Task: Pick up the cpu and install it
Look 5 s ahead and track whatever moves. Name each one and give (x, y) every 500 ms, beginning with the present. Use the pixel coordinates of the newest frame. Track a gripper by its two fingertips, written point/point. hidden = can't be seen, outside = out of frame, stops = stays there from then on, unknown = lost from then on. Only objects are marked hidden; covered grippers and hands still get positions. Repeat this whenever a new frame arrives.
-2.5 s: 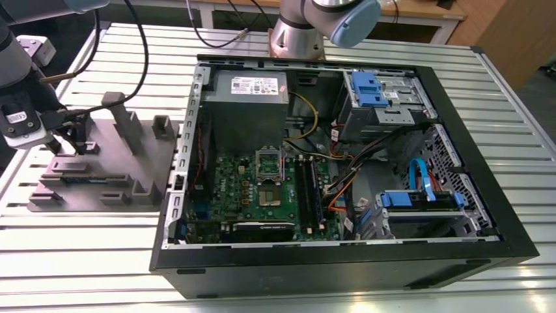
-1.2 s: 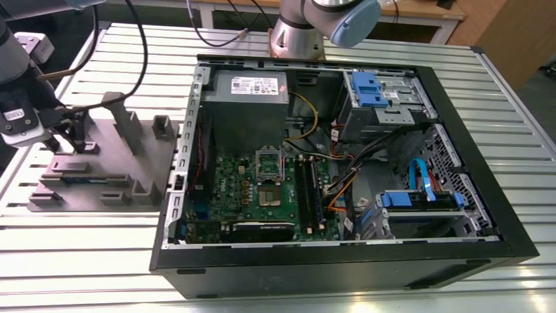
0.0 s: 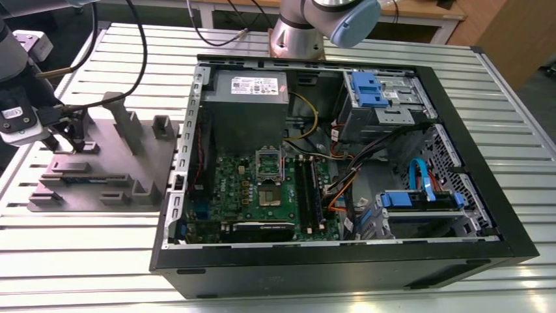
silver square CPU: (64, 146) (64, 146) (64, 145) (64, 145) (63, 144) (62, 142) (61, 141) (60, 140) (59, 139) stops
gripper: (82, 152)/(61, 151) (82, 152)/(60, 151) (82, 151)/(60, 151) (82, 151)/(60, 151) (81, 150)/(59, 150) (79, 147)/(56, 147) (78, 147)/(56, 146) (78, 146)/(55, 146) stops

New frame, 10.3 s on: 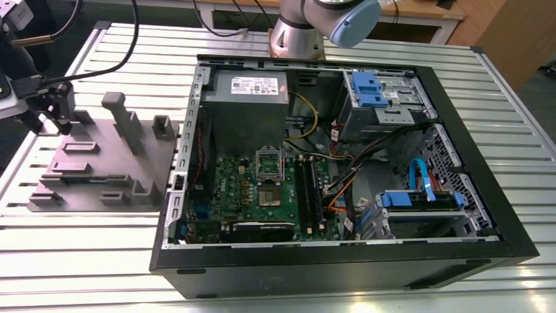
silver square CPU: (50, 127) (50, 127) (48, 126) (48, 125) (47, 123) (45, 122) (44, 122) (44, 122) (42, 119) (40, 117) (39, 115)
gripper: (69, 135)/(45, 135) (68, 135)/(45, 134) (68, 134)/(44, 133) (67, 133)/(43, 132) (66, 132)/(42, 131) (65, 130)/(40, 129) (64, 130)/(40, 129) (64, 130)/(40, 129) (63, 128)/(39, 128) (61, 125)/(36, 125) (59, 123)/(34, 122)

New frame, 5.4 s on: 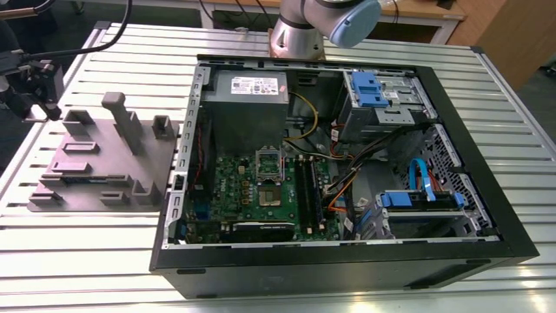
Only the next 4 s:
silver square CPU: (37, 113) (35, 110) (33, 107) (31, 106) (30, 104) (28, 103) stops
gripper: (57, 121)/(32, 120) (55, 119)/(30, 118) (54, 117)/(28, 116) (53, 115)/(27, 114) (51, 113)/(25, 113) (50, 112)/(23, 111) stops

